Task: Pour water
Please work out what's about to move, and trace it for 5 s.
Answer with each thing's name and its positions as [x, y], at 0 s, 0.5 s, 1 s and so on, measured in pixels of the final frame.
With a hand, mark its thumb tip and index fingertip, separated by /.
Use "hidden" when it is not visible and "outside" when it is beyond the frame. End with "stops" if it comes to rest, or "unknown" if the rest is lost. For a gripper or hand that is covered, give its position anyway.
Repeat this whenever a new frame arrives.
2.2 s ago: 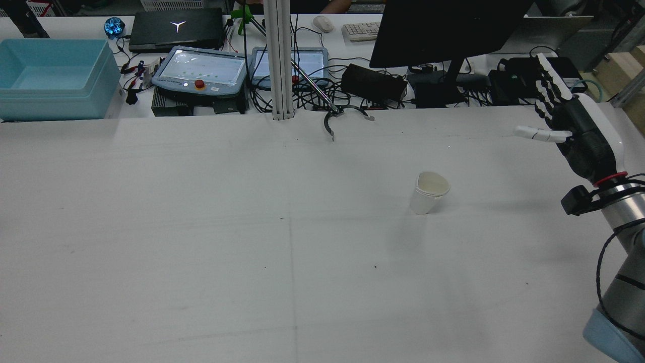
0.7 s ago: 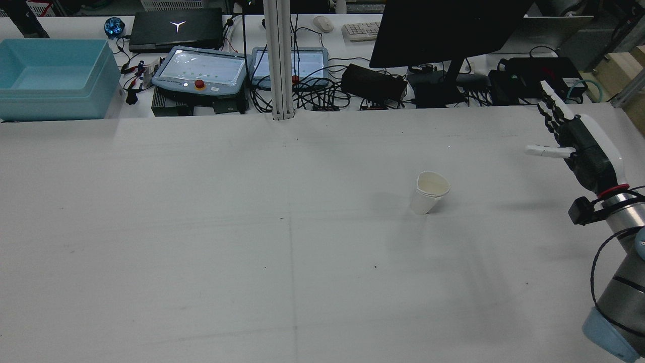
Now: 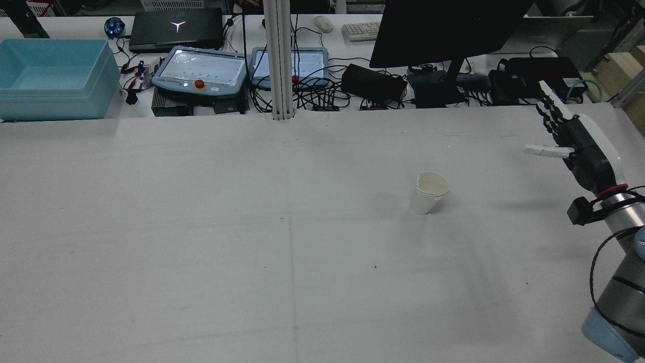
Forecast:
right robot hand: [525, 148]/[541, 82] [525, 147]/[540, 80] [521, 145]/[537, 79] [519, 146]/[535, 80] [519, 146]/[534, 81] [518, 146]/[533, 80] [509, 140]/[525, 74] [483, 148]/[497, 83] [451, 170]/[464, 106] [428, 194]/[441, 130] [420, 202]/[432, 142]

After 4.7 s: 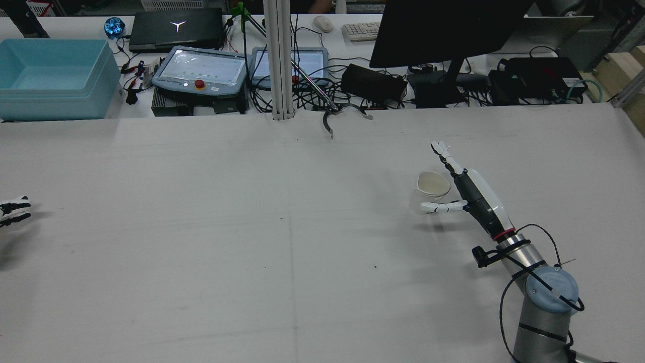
white paper cup: [428, 193] [428, 193] [428, 193] [428, 193] [428, 193] [428, 193] [427, 193] [426, 192] [428, 195] [430, 185] [432, 174]
right robot hand: [421, 206]/[433, 142] [420, 198]/[431, 141] [423, 199]/[435, 145] [426, 200]/[437, 148] [419, 198]/[429, 146] [417, 198]/[427, 148] [415, 199]/[426, 150] [415, 197]/[422, 152] [418, 199]/[417, 158] [419, 189]/[416, 148] [419, 179]/[414, 138]

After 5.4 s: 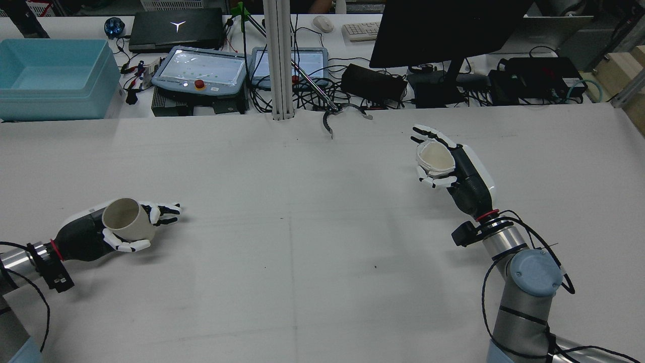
white paper cup: [434, 163] [418, 159] [402, 156] [384, 158] [359, 197] [365, 187] [382, 160] [399, 132] [458, 117] [467, 120] [466, 121]
beige paper cup: [129, 221] [190, 235] [252, 250] [304, 262] [306, 261] [275, 246] [231, 227] [188, 208] [20, 189] hidden hidden
left robot hand: [149, 243]/[180, 211] [207, 260]/[238, 228] [265, 277]/[296, 246] [315, 291]/[345, 261] [319, 290]/[348, 259] [289, 274]/[318, 243] [247, 252]/[276, 222] [206, 231]/[234, 201] [42, 208]/[69, 173] outside outside
right robot hand: [419, 169]/[413, 128] [403, 171]/[392, 121] [387, 172]/[371, 114] [372, 180]/[349, 115] [362, 225]/[317, 161] [368, 214]/[324, 152] [378, 183]/[345, 123] [389, 152]/[367, 94] [440, 133]/[434, 71] [450, 135]/[444, 75] [448, 136]/[444, 76]

